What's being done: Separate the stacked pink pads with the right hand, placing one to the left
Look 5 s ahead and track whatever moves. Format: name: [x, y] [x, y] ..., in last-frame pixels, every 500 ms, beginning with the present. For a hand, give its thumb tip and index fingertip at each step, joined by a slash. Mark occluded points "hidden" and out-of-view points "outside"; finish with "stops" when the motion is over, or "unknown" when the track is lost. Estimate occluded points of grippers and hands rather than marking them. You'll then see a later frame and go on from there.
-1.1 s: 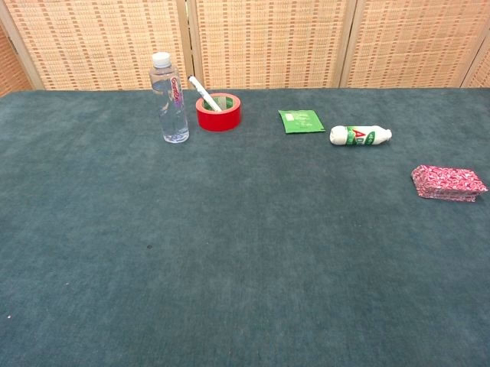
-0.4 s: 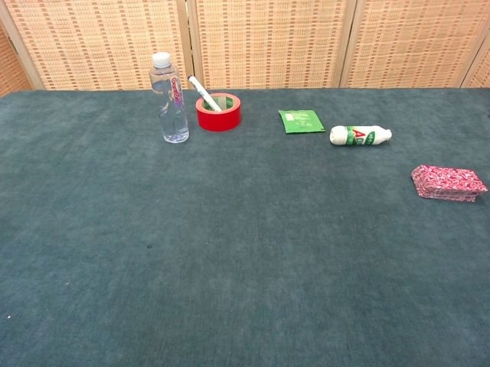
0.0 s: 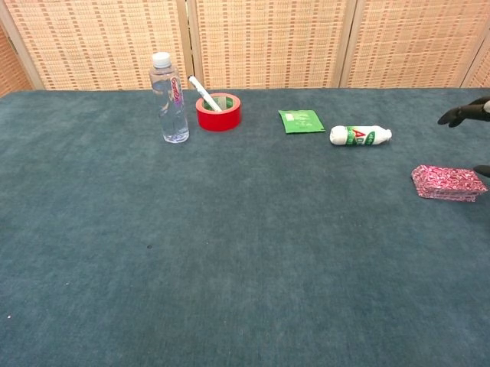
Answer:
pink patterned pad: [449, 180] [449, 180] [449, 180] [449, 180] [449, 179] [446, 172] [430, 160] [378, 187] [371, 209] stops
right robot hand: [474, 169]/[439, 122] [459, 187]/[429, 146] [459, 196]/[430, 160] [454, 195]/[431, 167] [452, 193]/[433, 167] [449, 187]/[430, 160] [435, 176]/[414, 146] [385, 203]/[360, 172] [380, 223]/[341, 171] [428, 196]/[392, 144] [460, 197]/[425, 150]

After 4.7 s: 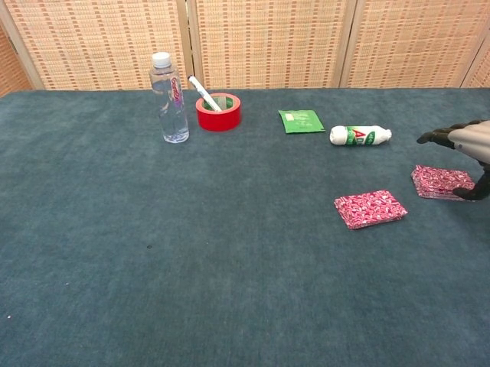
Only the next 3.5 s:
pink patterned pad: [446, 182] [446, 182] [446, 182] [446, 183] [445, 183] [446, 180] [446, 171] [452, 192]
right robot hand: [453, 191]/[418, 141] [464, 200]/[430, 156] [452, 200]/[425, 164] [448, 200]/[427, 171] [446, 198]/[426, 172] [444, 195]/[427, 168] [443, 187]/[424, 159] [454, 213]/[423, 176]

